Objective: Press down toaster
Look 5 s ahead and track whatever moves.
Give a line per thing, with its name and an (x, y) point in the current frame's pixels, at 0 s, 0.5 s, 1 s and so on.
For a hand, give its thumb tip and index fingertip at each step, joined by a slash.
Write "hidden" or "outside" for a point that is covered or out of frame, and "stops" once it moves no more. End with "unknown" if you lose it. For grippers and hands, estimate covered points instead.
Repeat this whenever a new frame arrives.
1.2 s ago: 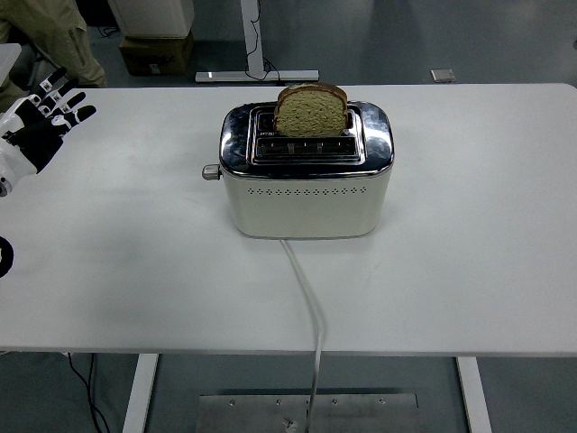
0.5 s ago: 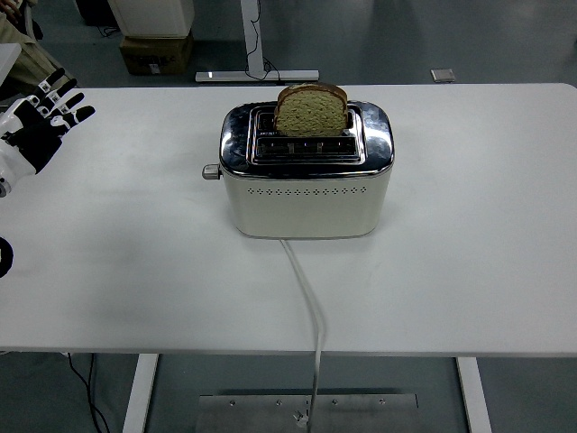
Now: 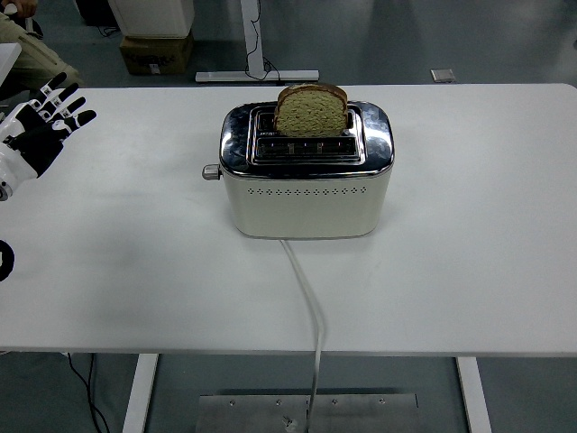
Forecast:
black and white robot hand: (95, 114)/(84, 99) (92, 116)/(83, 102) (78, 112)/(76, 97) (70, 152)/(82, 109) (94, 207)/(122, 127) (125, 213)/(164, 140) (147, 215)/(190, 144) (151, 222)/(196, 151) (156, 228)/(202, 158) (167, 237)/(214, 168) (173, 246)/(218, 177)

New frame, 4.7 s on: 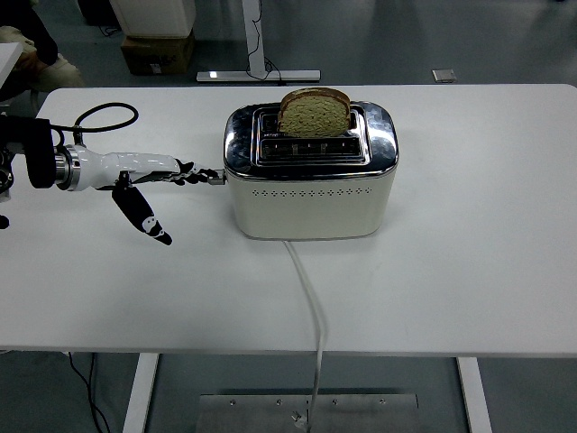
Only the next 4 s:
silver toaster lever: (216, 178) (218, 182) (219, 187) (222, 194) (222, 194) (216, 177) stops
slice of bread: (314, 120) (315, 127) (315, 134) (315, 141) (315, 140) (317, 119) stops
black and white robot hand: (170, 243)/(217, 173) (174, 248)/(219, 180) (175, 251)/(219, 185) (185, 261)/(230, 194) (182, 266)/(224, 199) (163, 269)/(203, 202) (144, 143)/(169, 63) outside outside

